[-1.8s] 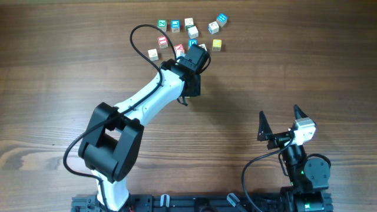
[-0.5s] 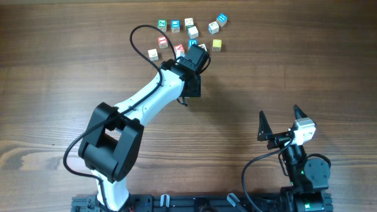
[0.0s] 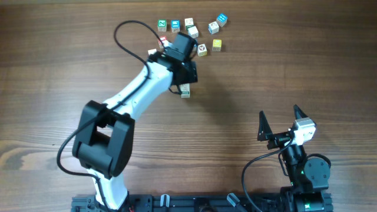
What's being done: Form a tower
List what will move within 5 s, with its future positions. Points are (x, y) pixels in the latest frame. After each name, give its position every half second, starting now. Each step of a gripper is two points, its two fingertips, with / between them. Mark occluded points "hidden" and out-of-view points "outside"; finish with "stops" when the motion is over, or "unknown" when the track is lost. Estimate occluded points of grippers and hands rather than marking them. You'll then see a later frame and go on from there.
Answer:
robot's left gripper: (173, 79)/(192, 76) (108, 83)/(130, 68) (69, 97)/(88, 76) stops
robot's right gripper: (262, 112)/(293, 106) (262, 112)/(293, 106) (262, 112)/(293, 106) (262, 112)/(293, 106) (262, 112)/(293, 106) (262, 111)/(294, 103) (273, 73)/(309, 64) outside (198, 41)/(211, 40) (202, 50)/(215, 45) (205, 46)/(211, 44)

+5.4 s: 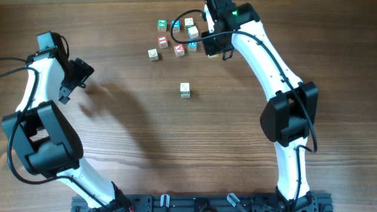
yellow block with ball picture: (213, 52) (214, 76) stops
robot's right gripper: (210, 49)/(216, 47) (211, 72)/(218, 72) (205, 70)/(222, 69) (199, 68)/(225, 70) (202, 69)/(220, 71) (204, 73)/(219, 77) (203, 72)/(218, 75) (206, 73)/(217, 76) (206, 73)/(218, 75) (207, 73)/(219, 75) (207, 76)/(220, 78)

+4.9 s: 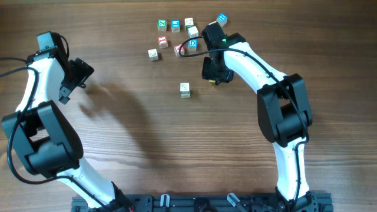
yellow block with ball picture: (212, 77) (212, 77) (212, 77) (212, 77) (212, 77) (213, 77) (213, 77) (213, 78) (211, 76) (209, 73) (196, 77)
robot's right gripper: (208, 77)/(219, 78) (206, 75)/(220, 77) (206, 75)/(219, 77) (208, 74)/(219, 76) (208, 73)/(219, 74) (209, 74)/(219, 74) (211, 74)/(218, 74) (211, 74)/(218, 75) (211, 67)/(219, 68) (208, 65)/(216, 65) (188, 76)/(196, 76)

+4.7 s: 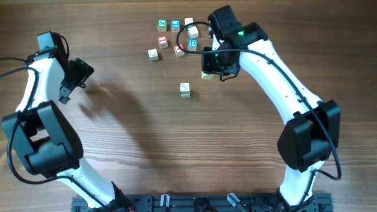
yellow block with ball picture: (208, 72) (187, 80) hidden hidden hidden hidden hidden hidden hidden hidden hidden
robot's right gripper: (203, 70)/(211, 71) (179, 79)/(187, 78) (177, 77)/(185, 77) (176, 77)/(184, 77) (176, 77)/(184, 76) (176, 77)/(184, 76) (175, 72)/(183, 71) (175, 72)/(184, 71) (176, 74)/(184, 73) stops

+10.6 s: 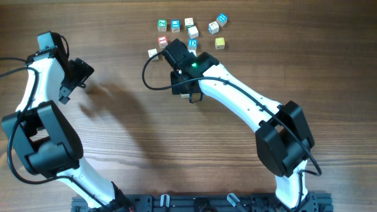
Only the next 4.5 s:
robot's right gripper: (178, 86)/(191, 85) (179, 86)/(189, 85) (173, 88)/(198, 87) (185, 58)/(216, 62) (173, 57)/(198, 58) (171, 85)/(194, 84) (171, 89)/(198, 88) stops

